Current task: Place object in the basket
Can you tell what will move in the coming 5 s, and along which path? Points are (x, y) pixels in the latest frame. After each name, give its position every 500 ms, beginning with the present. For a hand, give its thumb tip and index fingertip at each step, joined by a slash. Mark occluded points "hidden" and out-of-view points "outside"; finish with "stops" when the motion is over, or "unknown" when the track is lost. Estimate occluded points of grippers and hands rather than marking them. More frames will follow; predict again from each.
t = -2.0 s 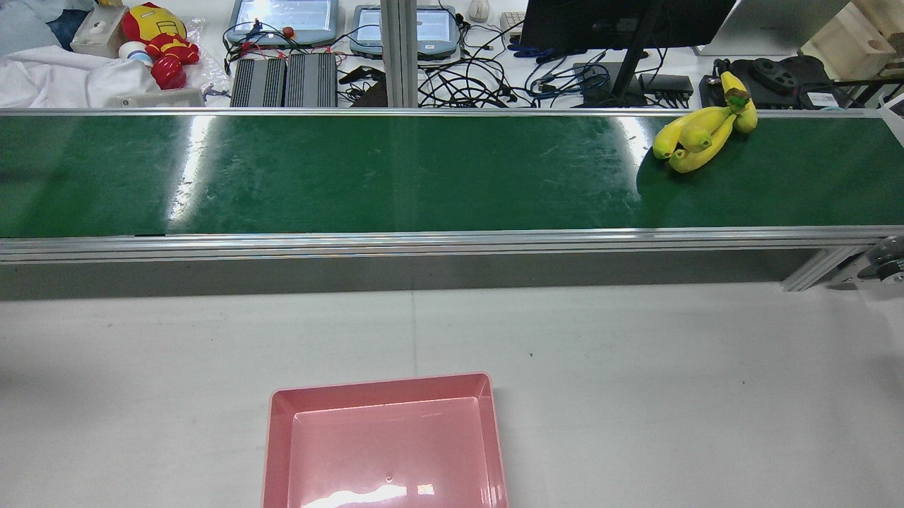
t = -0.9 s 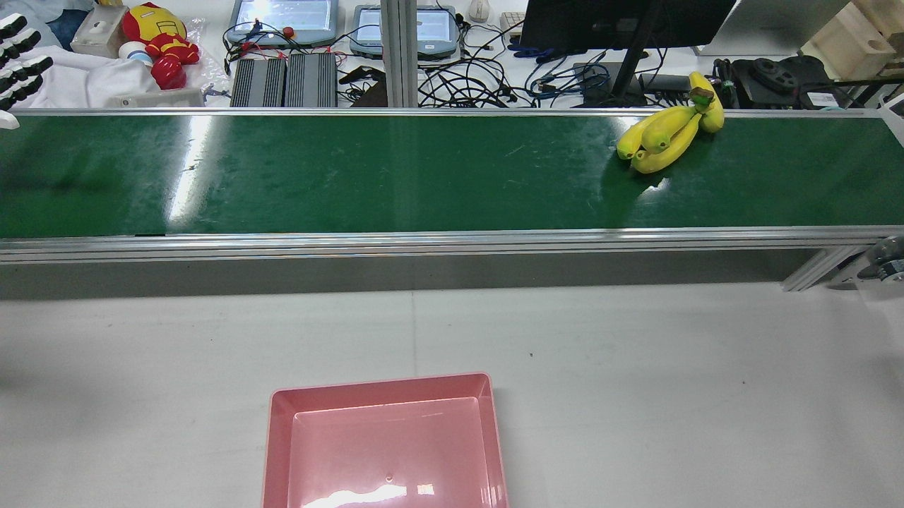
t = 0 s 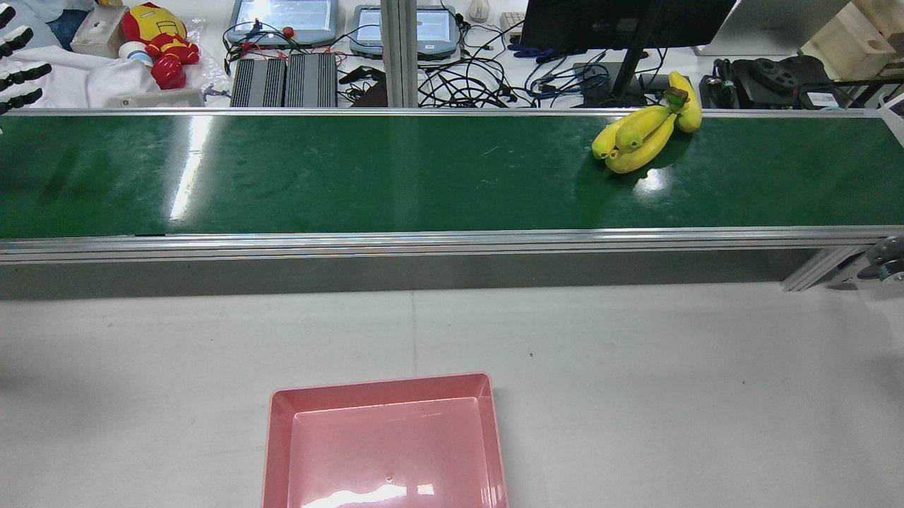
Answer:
bunch of yellow bananas: (647, 131) (637, 131) (616, 131) (602, 131) (585, 131) (569, 131) (555, 131) (544, 131) (528, 131) (510, 131) (498, 131)
five-fingered robot hand: (1, 131)/(41, 93) (3, 130)/(42, 95) (0, 124)/(47, 86) (0, 119)/(41, 79) (0, 113)/(35, 73) (0, 113)/(33, 74) (0, 113)/(32, 75) (0, 113)/(32, 75) (0, 113)/(32, 75) (0, 103)/(20, 64) (0, 100)/(18, 60)

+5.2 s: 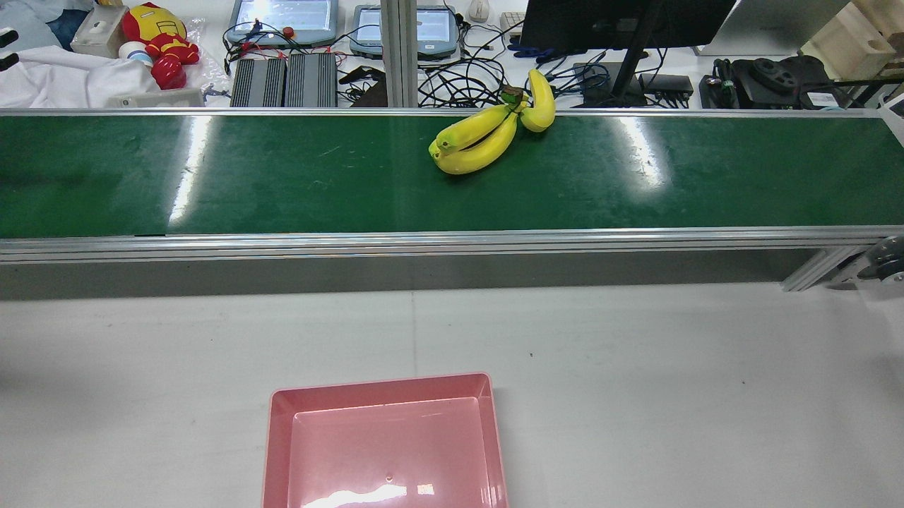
bunch of yellow bananas: (492, 131) (475, 131) (458, 131) (441, 131) (424, 131) (407, 131) (390, 131) (374, 131) (359, 131) (344, 131) (321, 131)
five-fingered robot hand: (0, 99)/(17, 58) (0, 98)/(17, 56) (0, 97)/(18, 55) (0, 96)/(18, 54) (0, 97)/(18, 55) (0, 98)/(18, 57) (0, 99)/(18, 58) (0, 99)/(18, 59) (0, 101)/(16, 61) (0, 103)/(19, 63) (18, 85)/(31, 47)

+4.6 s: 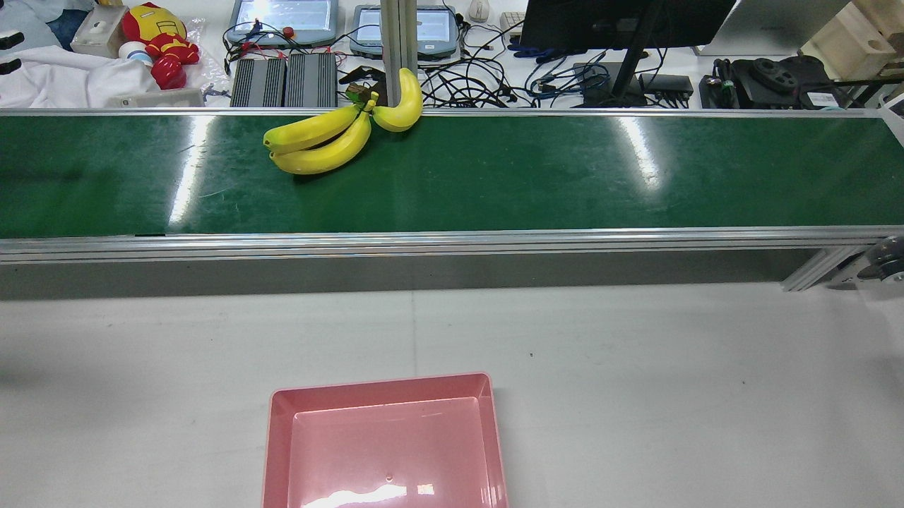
bunch of yellow bananas: (340, 131) (318, 131) (304, 131) (282, 131) (268, 131) (250, 131) (234, 131) (226, 131) (211, 130) (195, 130) (177, 141)
five-fingered robot hand: (0, 103)/(20, 64) (23, 82)/(34, 43) (59, 79)/(59, 30) (141, 96)/(133, 20) (181, 114)/(177, 3) (216, 119)/(208, 10) (238, 131)/(233, 36) (236, 131)/(236, 49) (227, 138)/(237, 77) (218, 144)/(237, 104) (209, 154)/(213, 117)

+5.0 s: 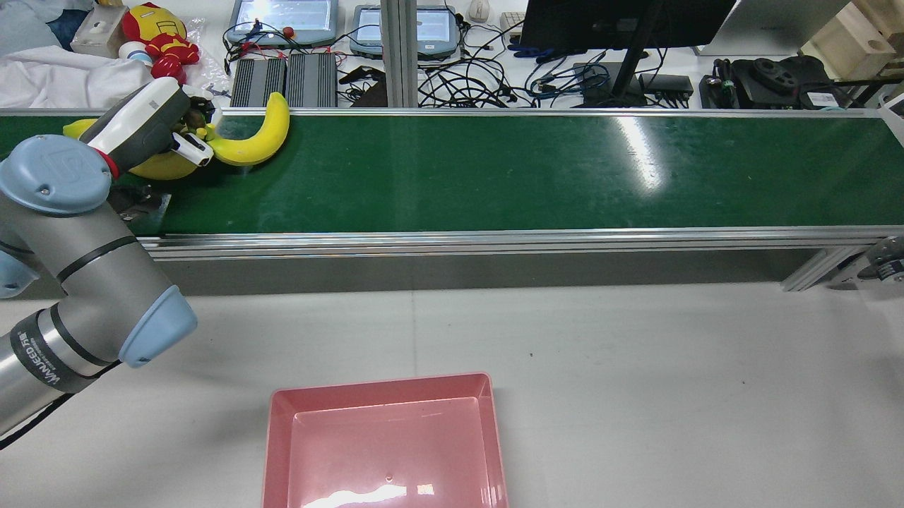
bunch of yellow bananas: (177, 141) (167, 145) (151, 135) (167, 169) (260, 317) (291, 382) (330, 427) (369, 471) (394, 492) stops
five-fingered robot hand: (209, 154)/(213, 117) (205, 150)/(206, 114) (185, 125)/(189, 90) (201, 151)/(213, 120) (291, 308)/(314, 279) (323, 377)/(349, 346) (364, 433)/(385, 392) (404, 490)/(420, 437) (408, 481)/(463, 380) (384, 507)/(465, 381) (356, 507)/(446, 344)

